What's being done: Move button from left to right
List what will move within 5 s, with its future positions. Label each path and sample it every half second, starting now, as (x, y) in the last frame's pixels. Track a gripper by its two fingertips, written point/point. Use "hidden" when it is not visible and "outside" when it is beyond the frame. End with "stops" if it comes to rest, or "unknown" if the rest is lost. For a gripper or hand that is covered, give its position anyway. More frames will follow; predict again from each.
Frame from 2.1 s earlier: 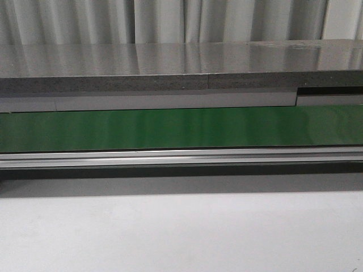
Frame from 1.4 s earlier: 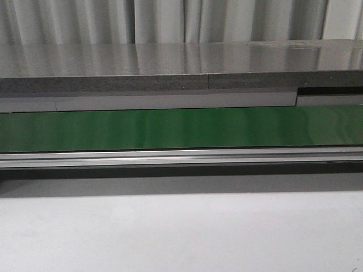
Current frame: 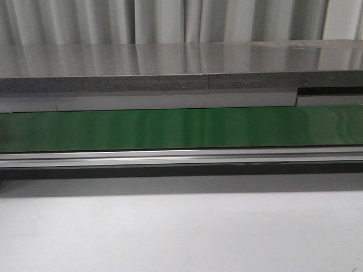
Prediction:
black push button with yellow cap: hidden hidden (4, 115) (16, 119) (37, 121) (62, 121) (87, 121) (113, 120) (139, 120) (166, 119) (193, 119)

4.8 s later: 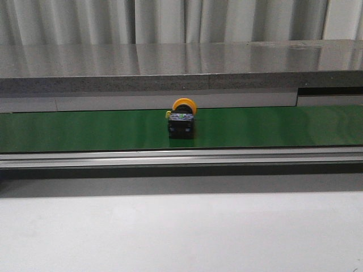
black push button with yellow cap: (182, 119) (209, 118) (234, 118) (259, 117) (278, 117) (294, 114) (305, 81) hidden hidden hidden hidden
robot's right gripper: outside outside (329, 48)/outside (281, 75)/(318, 79) (275, 105)/(312, 107) (282, 123)/(308, 124) (298, 80)/(322, 76) outside outside outside outside

